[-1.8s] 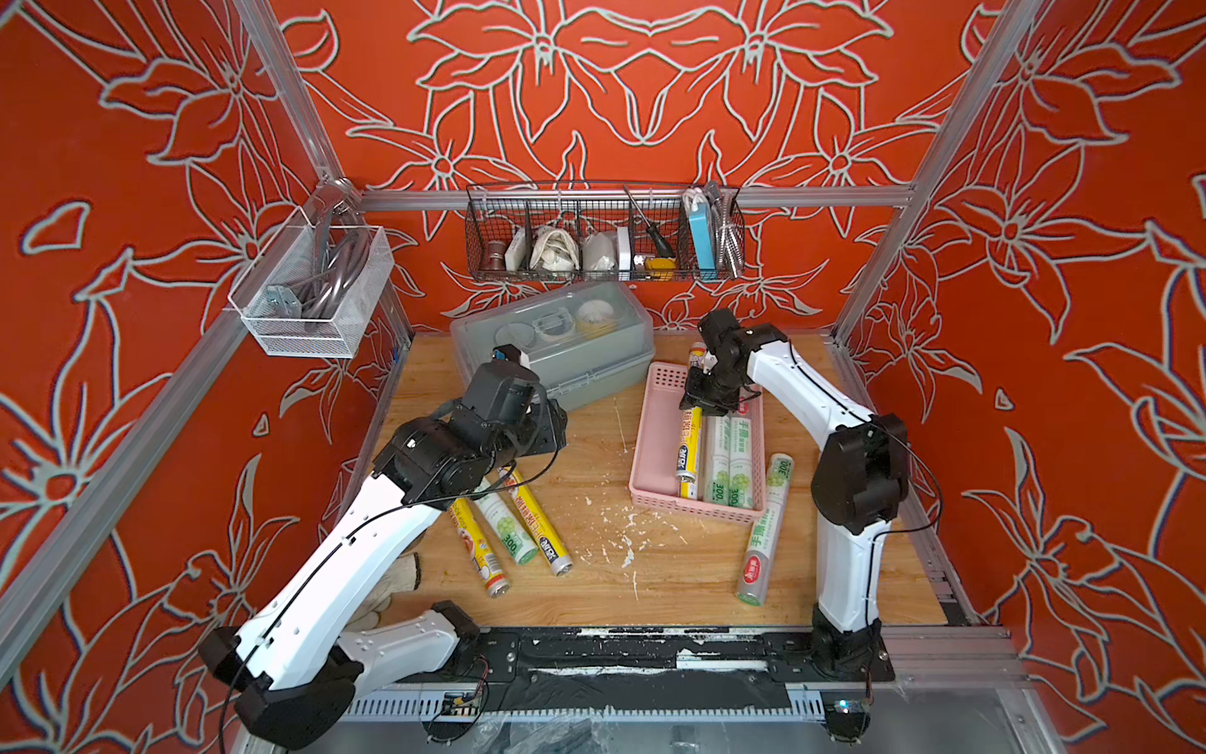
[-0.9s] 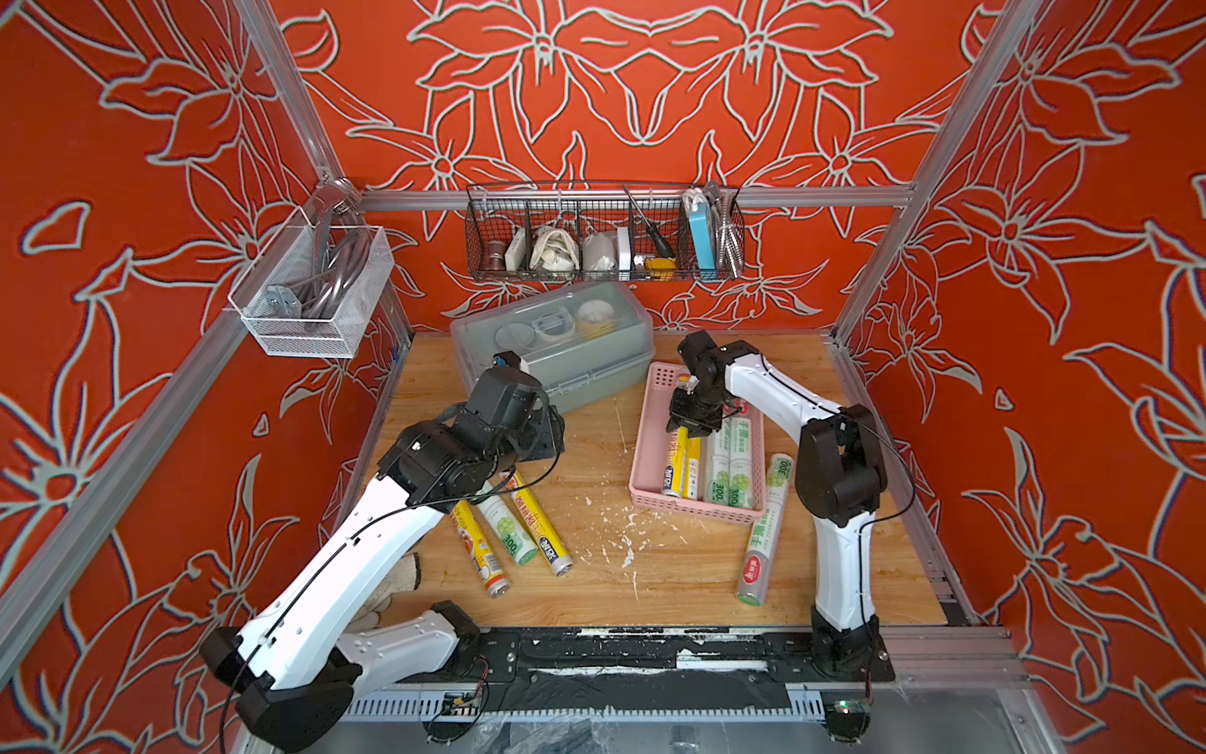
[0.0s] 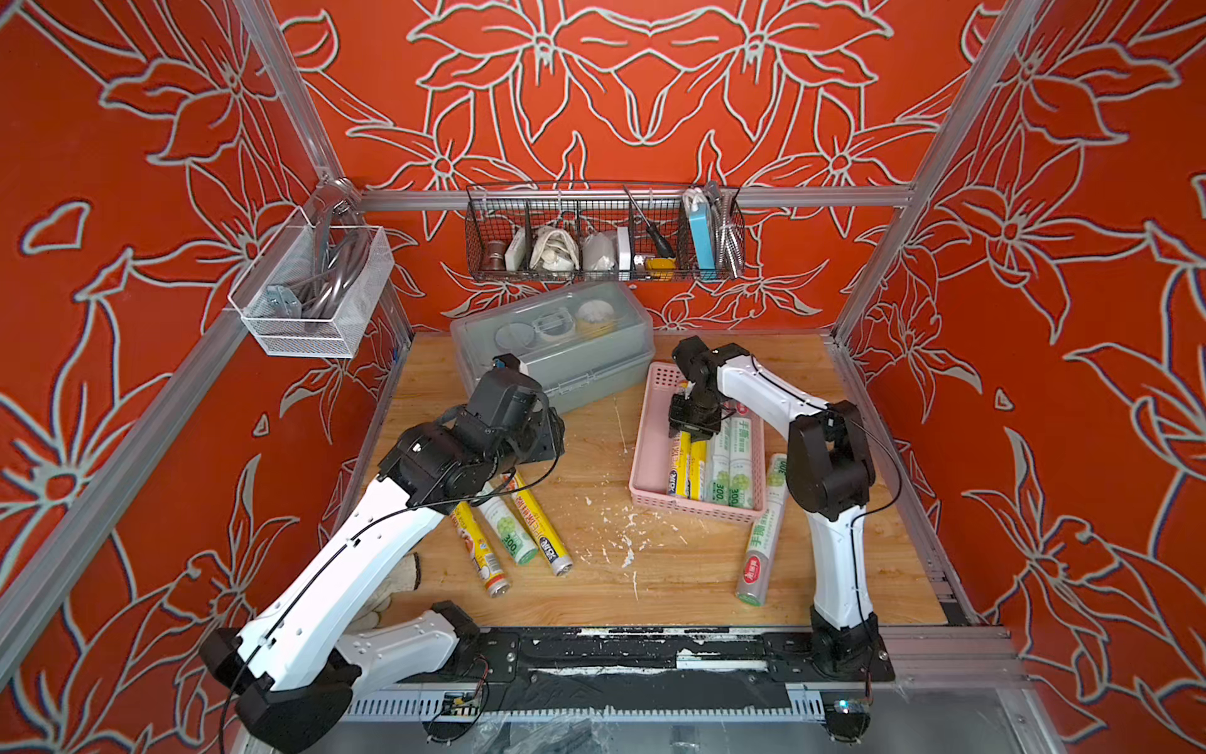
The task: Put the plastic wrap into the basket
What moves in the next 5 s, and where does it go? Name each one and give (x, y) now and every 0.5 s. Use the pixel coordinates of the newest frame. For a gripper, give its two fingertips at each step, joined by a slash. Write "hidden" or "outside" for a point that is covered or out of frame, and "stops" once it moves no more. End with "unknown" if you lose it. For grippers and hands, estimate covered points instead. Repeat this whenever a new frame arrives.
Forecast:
yellow plastic wrap roll: (535, 518) (535, 518) (535, 518) (535, 518) (535, 518) (536, 518) (545, 518) (567, 509) (599, 456) (636, 418) (658, 415)
robot's left gripper: (531, 431)/(563, 426) (530, 437)/(561, 431) (526, 461)/(559, 456) (516, 487)/(546, 477) (514, 498)/(541, 484) (515, 510)/(540, 497) (533, 511)/(549, 503) (555, 506)/(572, 501) (589, 456)/(609, 452) (631, 416)/(651, 415) (654, 408)/(673, 410)
robot's right gripper: (672, 435)/(690, 440) (675, 428)/(698, 434) (691, 410)/(714, 415) (707, 436)/(731, 438) (711, 466)/(733, 468) (715, 483)/(737, 484) (716, 483)/(738, 484) (720, 480)/(742, 481) (732, 479)/(754, 479) (748, 487)/(770, 487) (771, 487)/(793, 492)

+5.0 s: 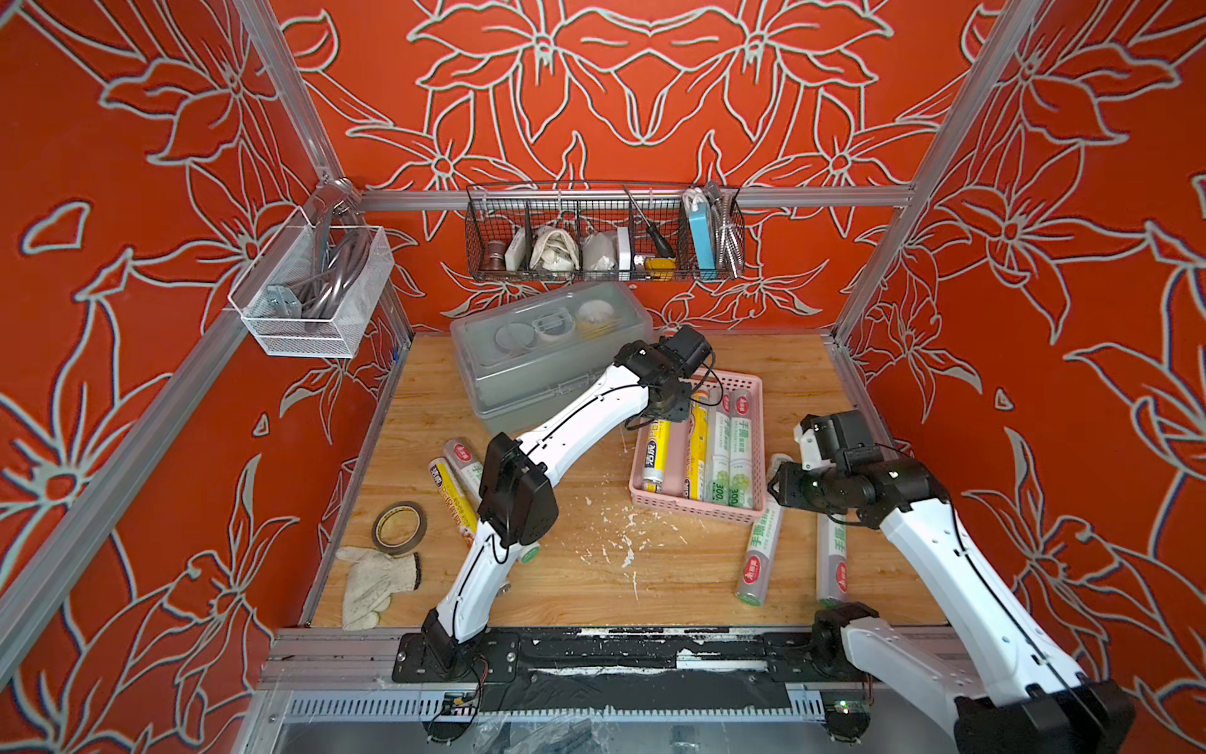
yellow plastic wrap roll: (660, 415) (670, 415) (674, 434) stops
robot's left gripper: (655, 408)/(674, 410) (665, 412)/(683, 415) (669, 428)/(686, 430) (670, 440)/(687, 442) (666, 440)/(688, 442) (665, 432)/(688, 436) (636, 422)/(668, 426) (532, 473)/(584, 468) (477, 504)/(521, 481) (481, 509)/(521, 485) (486, 513)/(519, 492)
robot's right gripper: (771, 488)/(793, 492) (773, 488)/(795, 493) (772, 489)/(794, 493) (771, 488)/(793, 492) (771, 488)/(793, 492) (771, 488)/(794, 492) (764, 487)/(793, 493) (749, 482)/(786, 488) stops

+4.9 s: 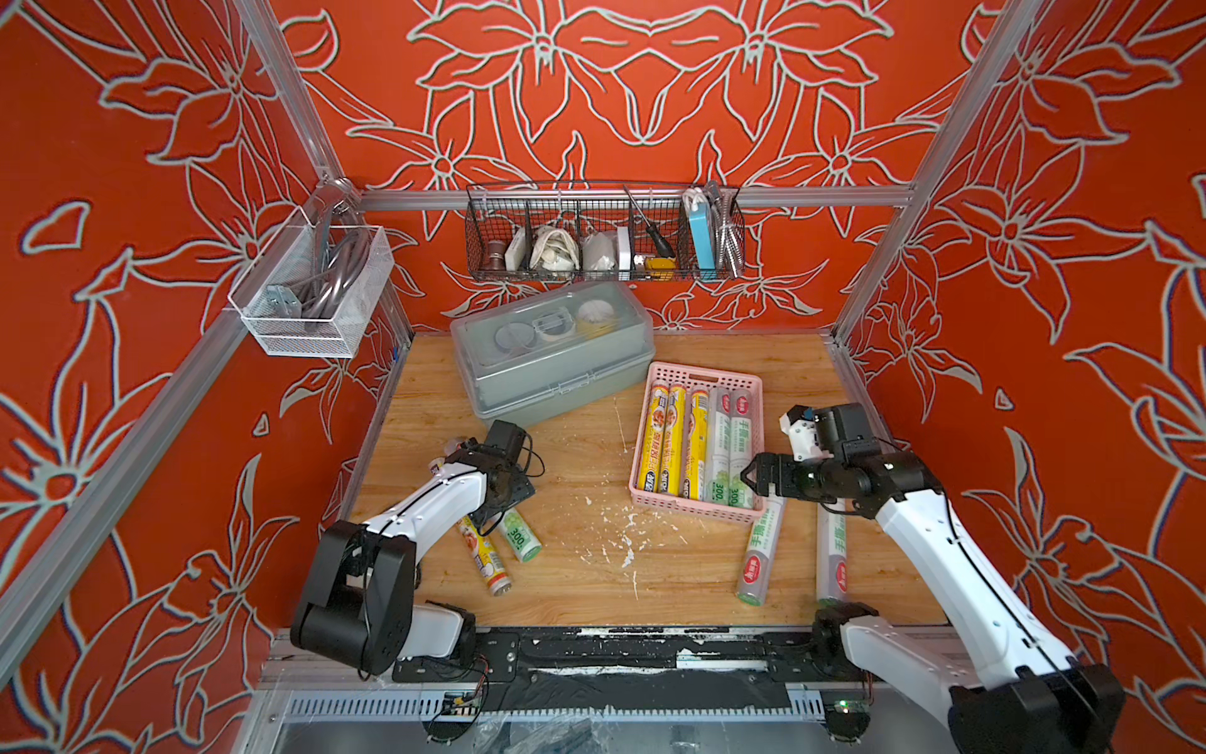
green and white plastic wrap roll: (490, 500) (497, 495) (508, 497) (538, 506) (586, 490) (641, 447) (666, 422) stops
robot's left gripper: (485, 512)/(519, 492) (490, 514)/(519, 496) (503, 515)/(524, 502) (528, 529)/(550, 517) (586, 491)/(611, 486) (648, 438)/(673, 440) (656, 426)/(678, 429) (652, 427)/(674, 430) (649, 432)/(676, 435) (653, 422)/(681, 426) (655, 433)/(680, 437)
robot's right gripper: (744, 476)/(789, 482) (746, 476)/(790, 482) (747, 477)/(791, 483) (753, 480)/(795, 491) (755, 487)/(797, 500) (758, 497)/(800, 510) (760, 503)/(802, 516) (764, 513)/(806, 529) (768, 520)/(810, 538) (778, 502)/(822, 518) (790, 498)/(835, 516)

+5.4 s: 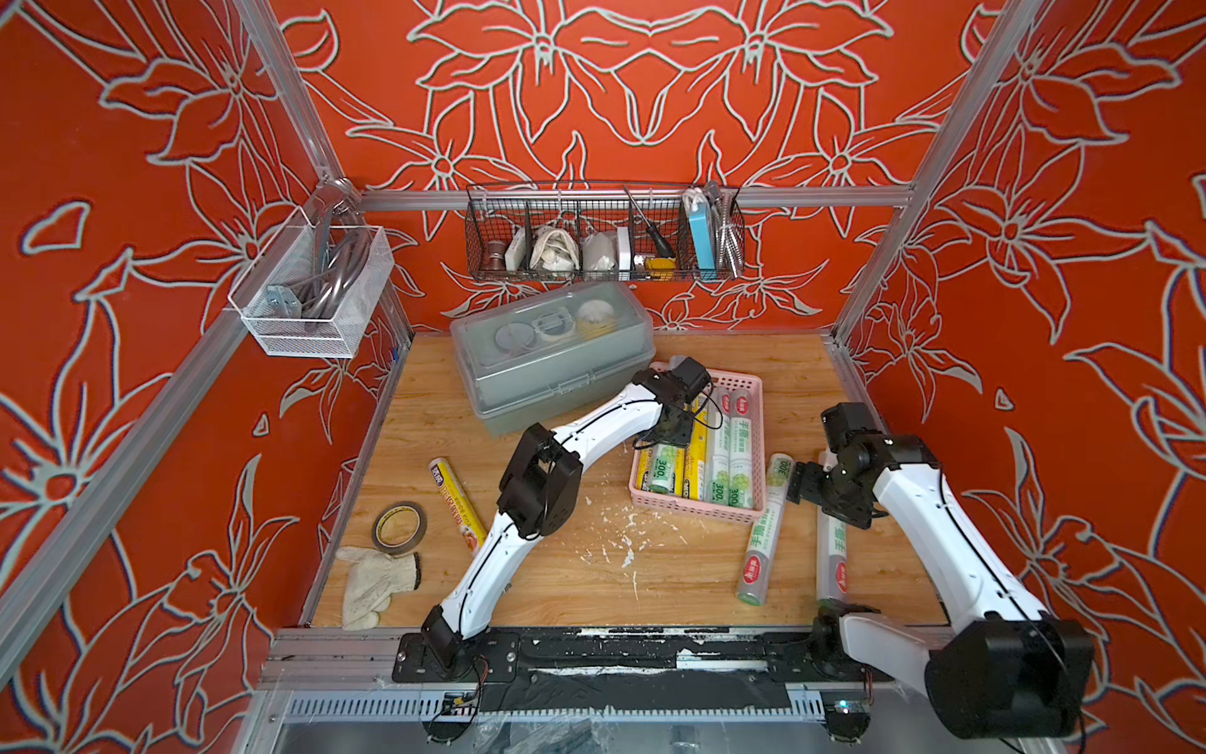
green and white plastic wrap roll: (831, 526) (831, 526) (831, 526) (831, 526) (831, 526) (831, 526) (827, 524) (801, 473) (758, 435) (724, 433) (703, 436)
robot's left gripper: (658, 436)/(680, 439) (657, 430)/(679, 433) (651, 442)/(676, 446) (648, 421)/(677, 425) (632, 417)/(663, 420) (626, 416)/(658, 419) (624, 413)/(656, 416) (622, 413)/(654, 416) (614, 411)/(647, 414) stops
robot's right gripper: (793, 498)/(837, 515) (793, 497)/(838, 514) (806, 499)/(851, 519) (816, 510)/(863, 529) (810, 510)/(857, 526) (807, 510)/(847, 524) (813, 510)/(838, 518) (815, 452)/(840, 460) (744, 417)/(768, 424) (701, 410)/(722, 416) (689, 413)/(709, 419)

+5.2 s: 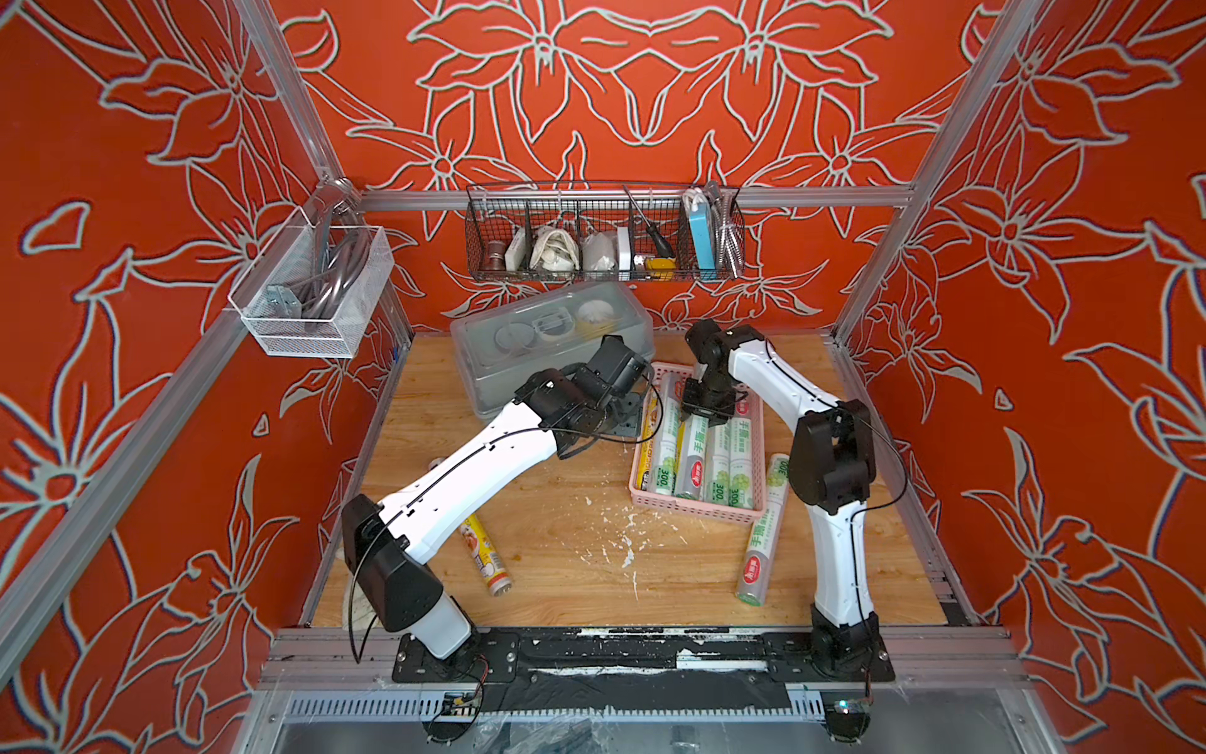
yellow and orange plastic wrap roll: (469, 526) (469, 526) (469, 526) (469, 526) (469, 526) (469, 526) (471, 524) (474, 522) (521, 506) (624, 456) (687, 430)
robot's left gripper: (604, 410)/(637, 414) (600, 413)/(633, 416) (565, 426)/(598, 427) (534, 462)/(567, 459) (482, 525)/(511, 507) (465, 550)/(491, 527) (470, 544)/(492, 525) (476, 544)/(492, 531) (516, 526)/(534, 516) (621, 474)/(643, 472) (691, 436)/(711, 437)
robot's right gripper: (685, 419)/(705, 425) (682, 411)/(710, 418) (702, 395)/(732, 400) (722, 438)/(754, 440) (725, 464)/(756, 464) (725, 471)/(755, 470) (726, 471)/(756, 470) (729, 472)/(759, 470) (729, 469)/(760, 468) (755, 466)/(786, 472) (778, 465)/(809, 475)

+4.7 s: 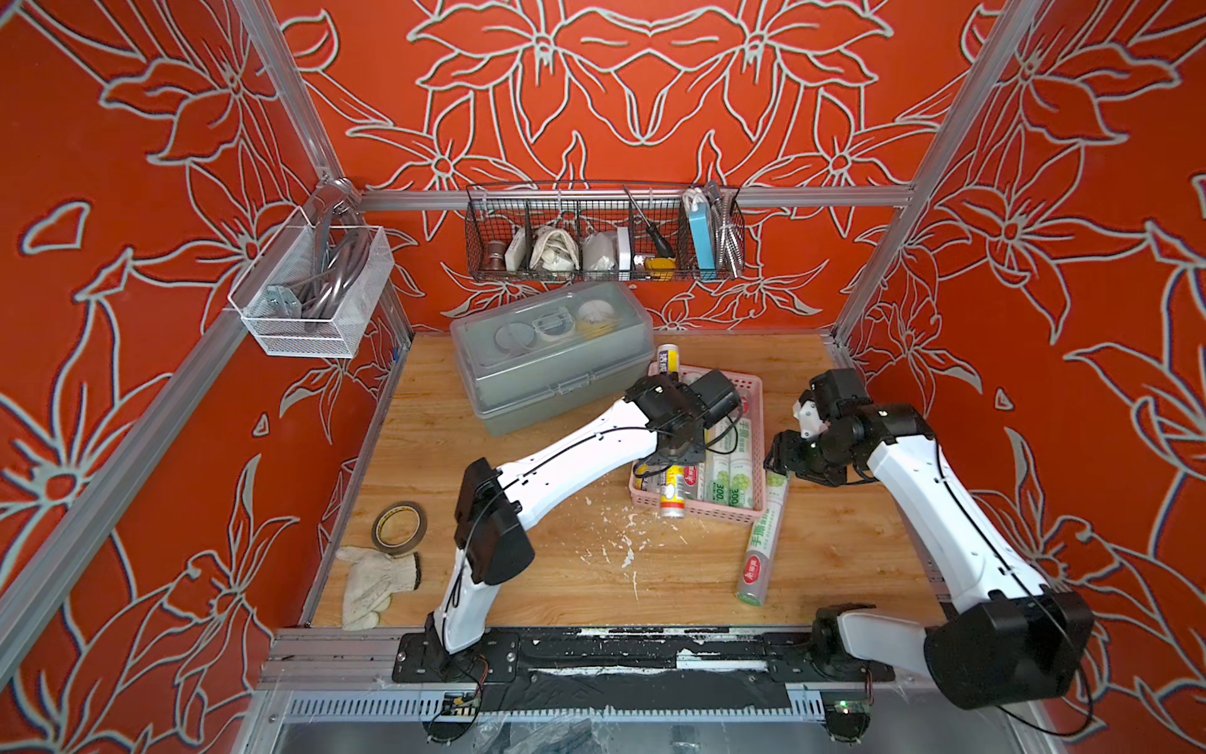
yellow and orange plastic wrap roll: (671, 432) (697, 428) (717, 427) (716, 431) (711, 434) stops
robot's left gripper: (661, 452)/(682, 452) (697, 435)/(717, 437) (707, 444)/(726, 448) (705, 450)/(723, 452) (699, 453)/(721, 454) (694, 449)/(718, 451) (693, 429)/(720, 432) (662, 425)/(690, 429) (625, 435)/(652, 437) (590, 433)/(616, 431) (593, 432)/(619, 429)
robot's right gripper: (767, 465)/(798, 473) (779, 464)/(810, 474) (779, 467)/(809, 477) (779, 467)/(810, 477) (779, 467)/(810, 478) (780, 468)/(810, 479) (782, 488)/(813, 499) (775, 521)/(809, 536) (761, 545)/(799, 559) (750, 549)/(786, 562) (753, 553)/(784, 562)

